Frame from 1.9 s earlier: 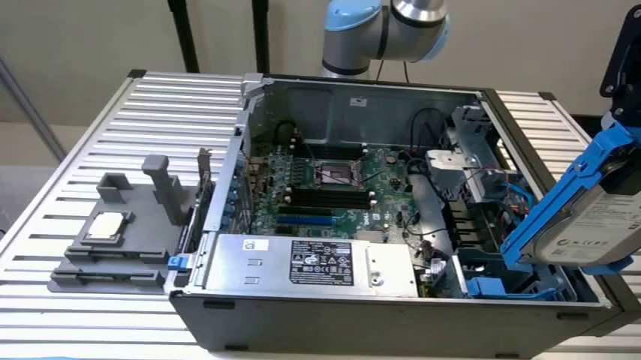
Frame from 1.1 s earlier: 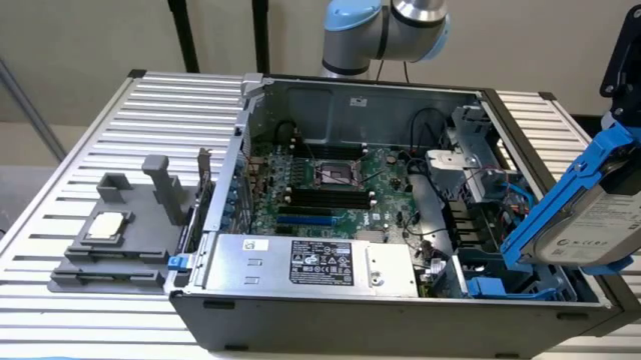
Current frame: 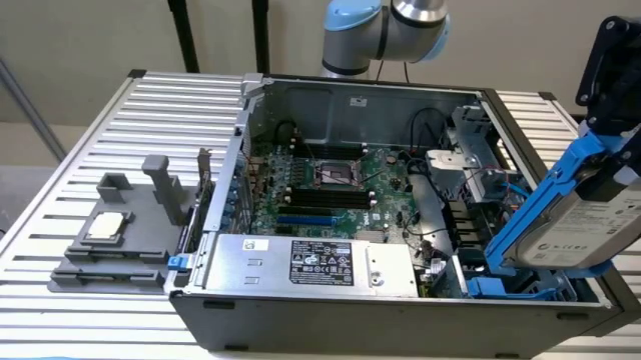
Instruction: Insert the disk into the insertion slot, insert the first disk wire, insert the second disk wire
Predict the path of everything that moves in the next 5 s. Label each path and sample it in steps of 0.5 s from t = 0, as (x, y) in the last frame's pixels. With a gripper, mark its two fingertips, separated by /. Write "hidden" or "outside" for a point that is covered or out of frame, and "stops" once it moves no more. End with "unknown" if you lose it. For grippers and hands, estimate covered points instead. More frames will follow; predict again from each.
hard disk in blue caddy: (575, 216) (563, 219) (557, 222) (554, 221) (552, 220) (550, 220) (549, 219) (548, 220) stops
gripper: (575, 171)/(592, 193) (559, 178)/(575, 200) (552, 181)/(567, 203) (548, 181)/(563, 203) (546, 181)/(560, 203) (543, 181)/(557, 203) (541, 181)/(555, 203) (540, 182)/(555, 204) (539, 184)/(553, 206) stops

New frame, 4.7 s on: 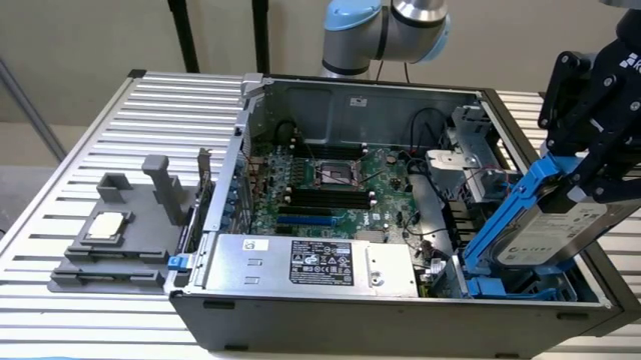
hard disk in blue caddy: (545, 223) (544, 223) (544, 224) (544, 225) (545, 226) (544, 228) (543, 228) (541, 229) (539, 231) (537, 233) (535, 235)
gripper: (538, 185)/(551, 207) (536, 186)/(550, 208) (536, 186)/(550, 208) (538, 189)/(551, 211) (538, 190)/(551, 212) (537, 191)/(550, 213) (536, 192)/(548, 214) (534, 193)/(546, 215) (531, 195)/(544, 217) (529, 197)/(541, 219) (527, 199)/(539, 221)

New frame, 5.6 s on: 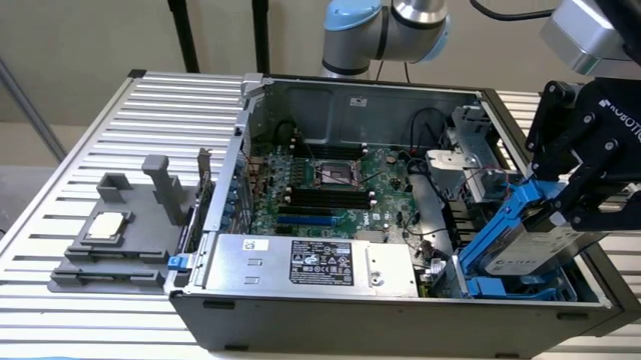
hard disk in blue caddy: (532, 238) (512, 258) (492, 278) stops
gripper: (524, 203)/(536, 226) (521, 202)/(536, 231) (521, 202)/(536, 232) (521, 203)/(535, 232) (521, 203)/(535, 232) (528, 203)/(543, 232) (546, 208)/(562, 237) (562, 214)/(578, 243) (563, 220)/(579, 248) (557, 225)/(573, 253) (551, 228)/(565, 255)

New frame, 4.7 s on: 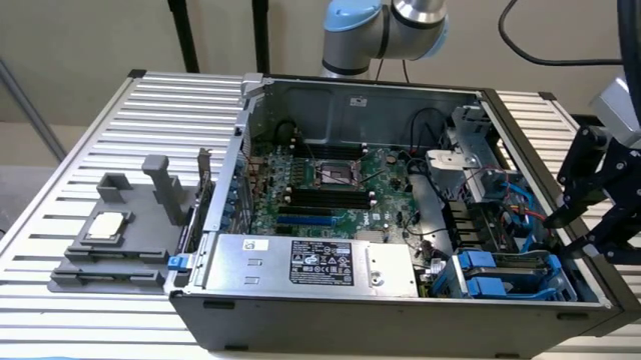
gripper: (555, 227)/(570, 255) (547, 226)/(561, 253) (537, 224)/(550, 250) (527, 220)/(543, 252) (517, 219)/(534, 255) (514, 219)/(531, 255) (519, 214)/(538, 250) (525, 221)/(544, 259) (534, 229)/(555, 269) (544, 234)/(564, 274) (546, 238)/(567, 278)

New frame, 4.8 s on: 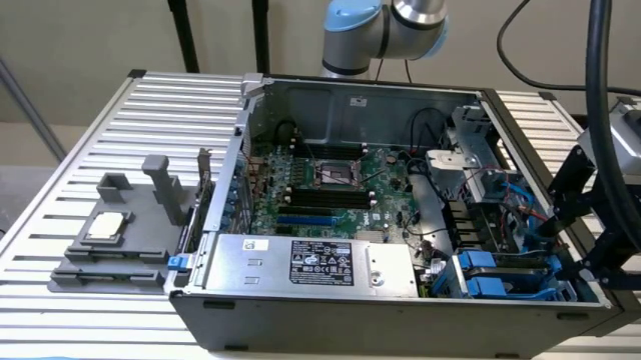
gripper: (547, 236)/(567, 277) (544, 240)/(564, 280) (542, 241)/(563, 281) (539, 238)/(560, 278) (537, 237)/(558, 276) (536, 237)/(557, 276) (538, 241)/(554, 271) (539, 244)/(552, 267) (543, 250)/(548, 259) (545, 250)/(548, 256) (532, 250)/(535, 256)

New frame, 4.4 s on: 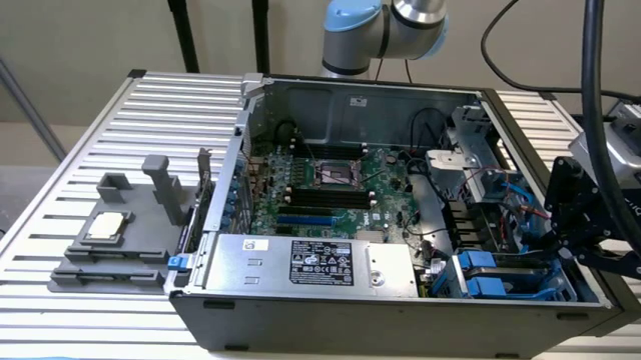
gripper: (545, 250)/(548, 256) (536, 250)/(539, 256) (521, 250)/(525, 256) (521, 252)/(524, 258) stops

